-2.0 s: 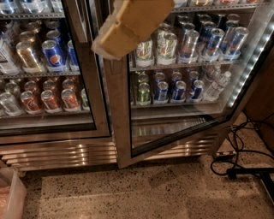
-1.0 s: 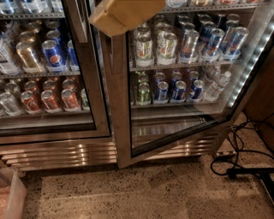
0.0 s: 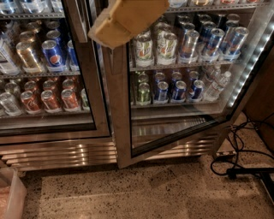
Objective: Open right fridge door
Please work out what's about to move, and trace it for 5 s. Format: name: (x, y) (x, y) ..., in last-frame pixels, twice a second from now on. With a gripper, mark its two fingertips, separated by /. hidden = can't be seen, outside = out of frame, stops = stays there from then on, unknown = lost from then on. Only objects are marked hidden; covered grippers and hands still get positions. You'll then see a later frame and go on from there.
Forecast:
robot gripper: (89, 34)/(150, 0) (91, 39)/(151, 0) (92, 44)/(151, 0) (100, 54)/(157, 2) (119, 76)/(171, 10) (138, 98)/(185, 17) (137, 96)/(181, 14) (126, 81)/(169, 7) (115, 66)/(156, 0) (97, 65)/(139, 0) (80, 64)/(121, 0)

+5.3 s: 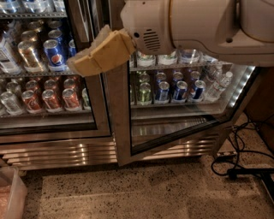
steel-framed glass fridge door: (178, 68) (177, 68) (178, 68) (179, 69) (180, 70) (180, 70) (181, 71) stops
robot gripper: (68, 63)/(109, 0) (71, 46)/(103, 1) (83, 24)/(99, 3) (92, 19)/(103, 4) (101, 14)/(107, 5) (102, 14)/(108, 5) (103, 15)/(108, 6) (104, 16)/(109, 7) (105, 17)/(110, 8) stops

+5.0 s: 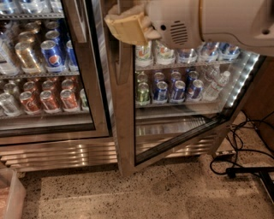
robot gripper: (105, 18)/(110, 9) (106, 18)/(112, 9) (106, 18)/(111, 9) (93, 39)/(115, 5) (87, 59)/(127, 0) (88, 55)/(132, 0) (87, 53)/(135, 0) stops

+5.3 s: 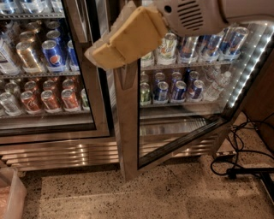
robot gripper: (86, 53)/(134, 0) (86, 53)/(134, 0) (88, 47)/(130, 0) (91, 38)/(126, 0) (95, 28)/(121, 0) (89, 43)/(129, 0) (86, 51)/(132, 0) (84, 54)/(132, 0) stops

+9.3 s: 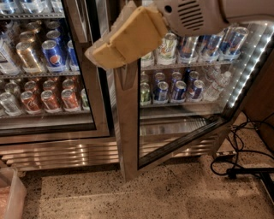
robot gripper: (86, 53)/(134, 0) (86, 53)/(134, 0) (79, 61)/(128, 0) (68, 69)/(119, 0) (64, 69)/(116, 0) (64, 69)/(116, 0) (64, 69)/(116, 0) (64, 69)/(116, 0) (64, 69)/(116, 0) (64, 69)/(116, 0) (69, 59)/(111, 0)

